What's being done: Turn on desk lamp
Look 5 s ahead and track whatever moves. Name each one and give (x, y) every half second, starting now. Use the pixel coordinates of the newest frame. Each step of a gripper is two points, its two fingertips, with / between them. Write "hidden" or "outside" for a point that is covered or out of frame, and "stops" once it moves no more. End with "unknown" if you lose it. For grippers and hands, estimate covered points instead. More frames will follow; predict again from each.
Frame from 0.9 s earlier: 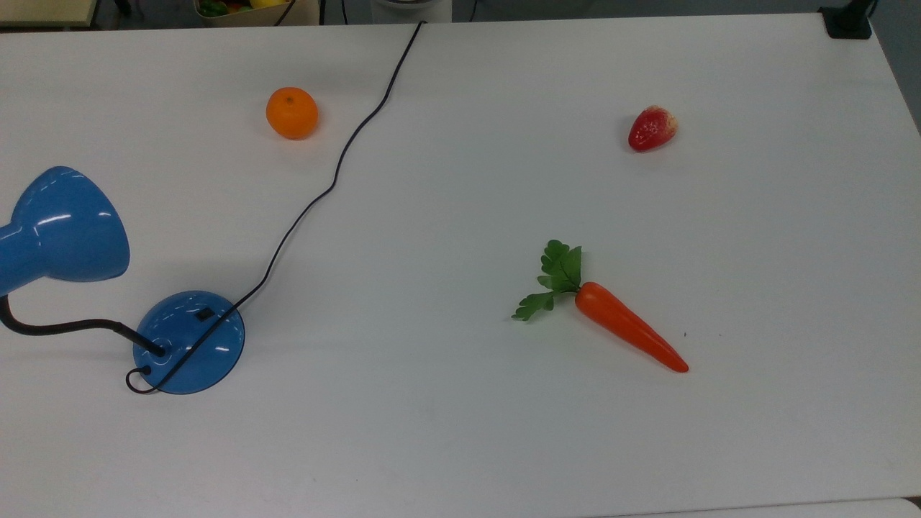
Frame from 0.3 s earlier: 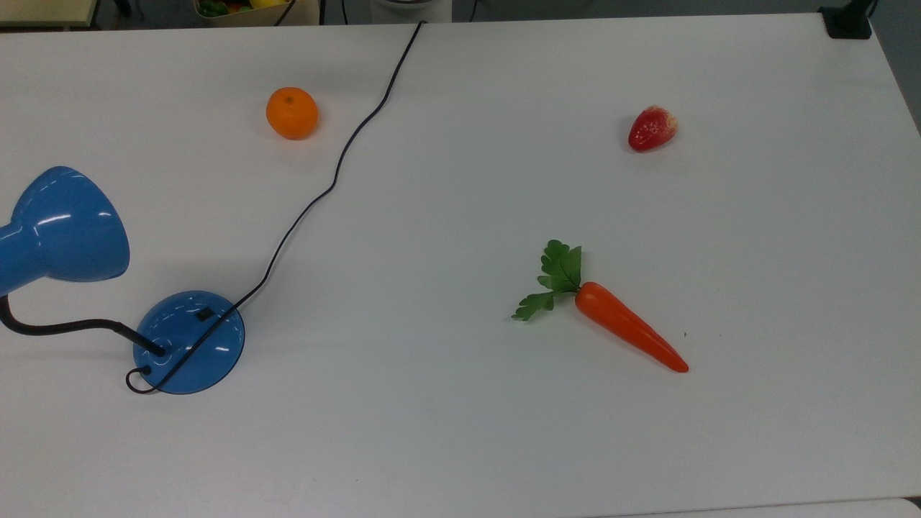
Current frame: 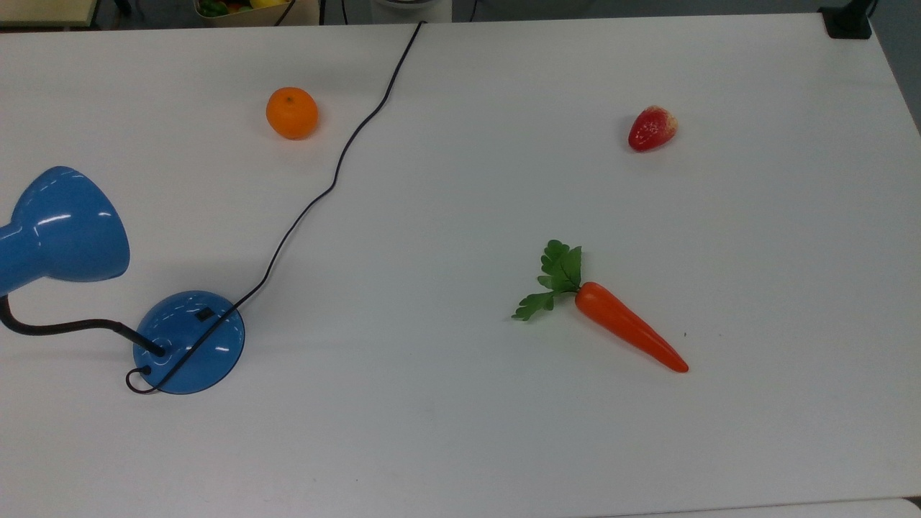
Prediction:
gripper: outside outside (222, 2)/(227, 2) (200, 25)/(202, 26) (180, 92)/(181, 92) (186, 150)/(187, 151) (212, 216)/(213, 217) (205, 244)/(206, 245) (203, 273)/(204, 274) (200, 294)/(201, 294) (199, 309)/(200, 309)

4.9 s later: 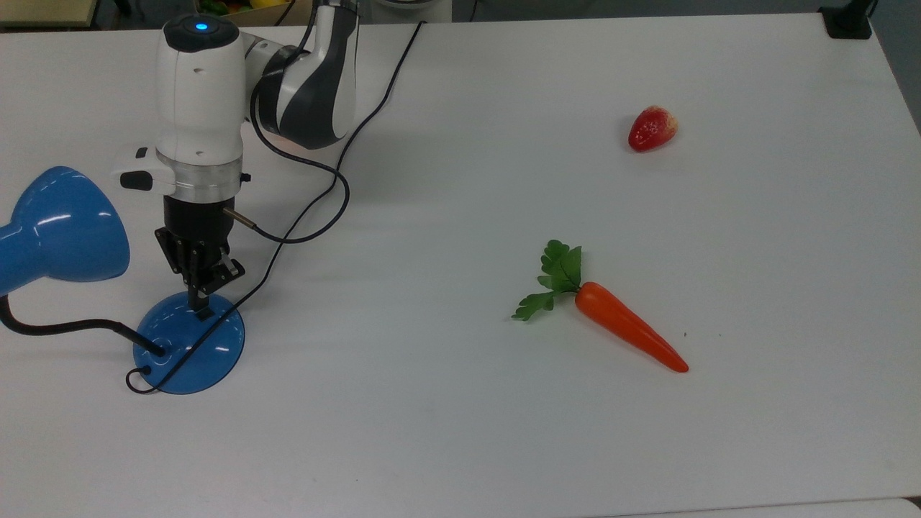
gripper: (200, 306)/(200, 306) (202, 314)/(202, 314) (202, 315)/(202, 315) (201, 325)/(201, 325) (200, 325)/(201, 326) (204, 309)/(204, 309) (236, 249)/(236, 249) (270, 143)/(276, 144) (252, 100)/(310, 107) (244, 52)/(315, 56) (249, 39)/(320, 40)

